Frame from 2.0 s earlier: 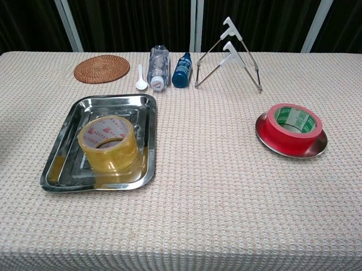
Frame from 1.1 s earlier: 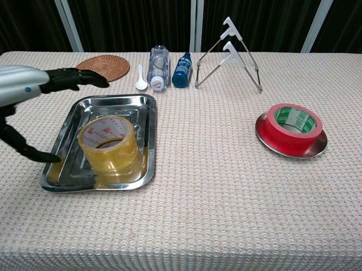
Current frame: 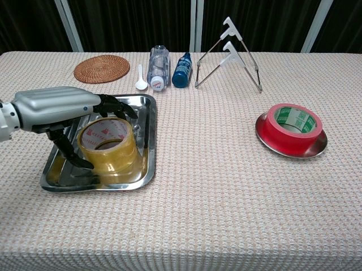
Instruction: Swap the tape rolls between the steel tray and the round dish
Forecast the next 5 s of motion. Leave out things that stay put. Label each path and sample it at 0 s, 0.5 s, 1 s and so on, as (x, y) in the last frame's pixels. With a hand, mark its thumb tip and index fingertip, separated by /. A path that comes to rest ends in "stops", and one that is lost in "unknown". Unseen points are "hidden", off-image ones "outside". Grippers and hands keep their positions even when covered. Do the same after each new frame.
yellow tape roll: (107, 145) (136, 111) (180, 101) (197, 103) (201, 106) stops
red tape roll: (292, 129) (292, 129) (292, 129) (292, 129) (292, 129) (292, 129) (292, 129) (290, 126) (283, 112) (228, 130) (191, 144)
left robot hand: (93, 167)/(137, 117) (124, 133)/(163, 89) (169, 120)/(202, 81) (181, 118)/(215, 77) (118, 116)/(151, 61) (2, 115)/(25, 46) outside outside outside outside outside
right robot hand: outside outside outside outside outside (349, 127)/(321, 66) (298, 149)/(264, 92) (296, 148)/(264, 91) (289, 136)/(257, 73) (238, 155)/(195, 91) (206, 169)/(157, 110)

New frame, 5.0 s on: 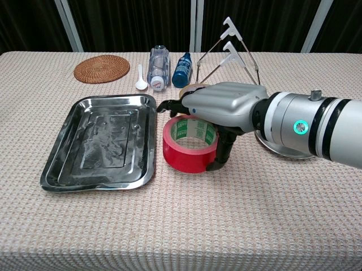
yellow tape roll: (201, 106) (201, 106) (201, 106) (202, 101) (225, 85) (299, 106) (292, 122) (290, 128) stops
red tape roll: (191, 144) (187, 152) stops
left robot hand: outside outside outside outside outside outside outside (54, 154)/(92, 75) (114, 159)/(166, 87) (166, 168)/(228, 113) (167, 174)/(227, 130)
right robot hand: (206, 169)/(157, 110) (220, 121)/(174, 54) (215, 116)/(182, 68) (203, 118)/(171, 72) (226, 105)/(191, 50) (304, 126)/(268, 64) (308, 135)/(272, 71) outside outside outside outside

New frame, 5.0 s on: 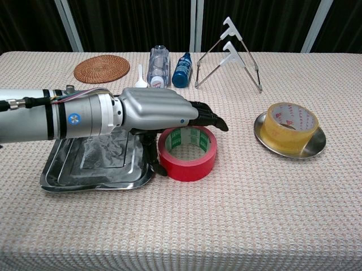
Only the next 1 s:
red tape roll: (187, 152) (184, 137) (141, 121)
left robot hand: (167, 174)/(227, 130) (165, 160)/(220, 118) (126, 143)/(171, 104)

